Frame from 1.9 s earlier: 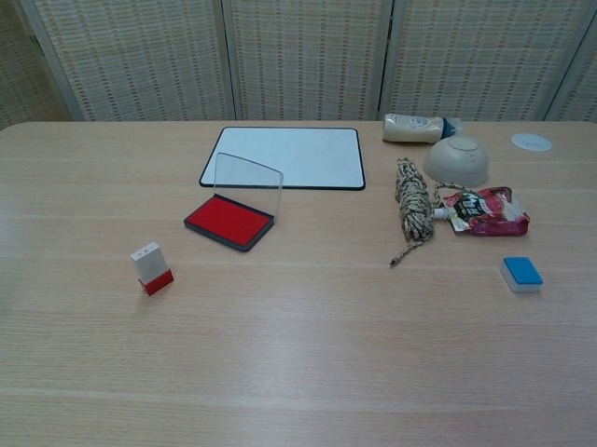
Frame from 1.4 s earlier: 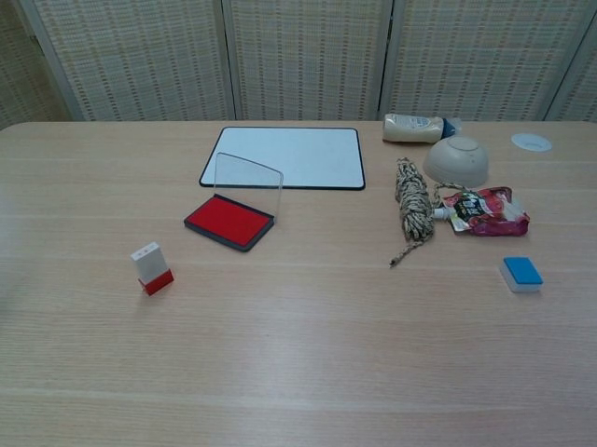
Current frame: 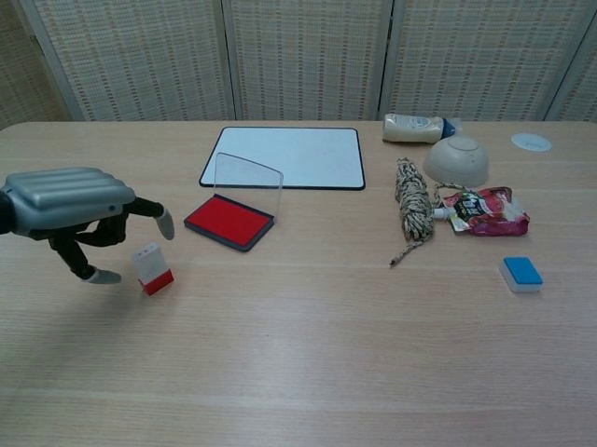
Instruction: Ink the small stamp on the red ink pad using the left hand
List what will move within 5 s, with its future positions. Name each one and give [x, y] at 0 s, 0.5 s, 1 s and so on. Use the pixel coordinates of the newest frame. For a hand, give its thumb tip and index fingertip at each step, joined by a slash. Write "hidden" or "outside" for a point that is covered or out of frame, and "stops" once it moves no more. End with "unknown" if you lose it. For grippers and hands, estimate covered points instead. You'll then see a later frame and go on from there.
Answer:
white and red stamp: [152, 268] [152, 268] [152, 268] [152, 269] [152, 270] [151, 270] [150, 269] [158, 251] [183, 216] [209, 199] [221, 201]
left robot hand: [118, 278]/[170, 237] [128, 274]/[168, 248] [129, 273]/[164, 250] [125, 273]/[154, 249] [131, 275]/[165, 252] [135, 274]/[168, 253] [135, 270]/[161, 251] [143, 252]/[167, 233] [170, 217]/[191, 199] [200, 200]/[217, 183] [213, 202]/[229, 185]

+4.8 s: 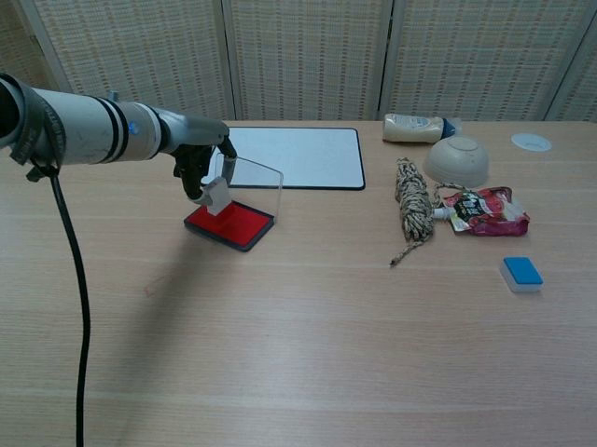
white and red stamp: [218, 200] [226, 203] [232, 206] [231, 210] [224, 199] [191, 206] [187, 238] [186, 243] [185, 251] [183, 259] [182, 259]
left robot hand: [210, 201]/[226, 183] [218, 204]/[233, 186] [225, 207]/[240, 190] [225, 214]/[239, 196] [216, 201]/[233, 183] [181, 208]/[200, 187] [176, 243]/[195, 220] [175, 248]/[193, 224] [175, 256]/[193, 233] [173, 266]/[195, 238] [153, 256]/[189, 204]

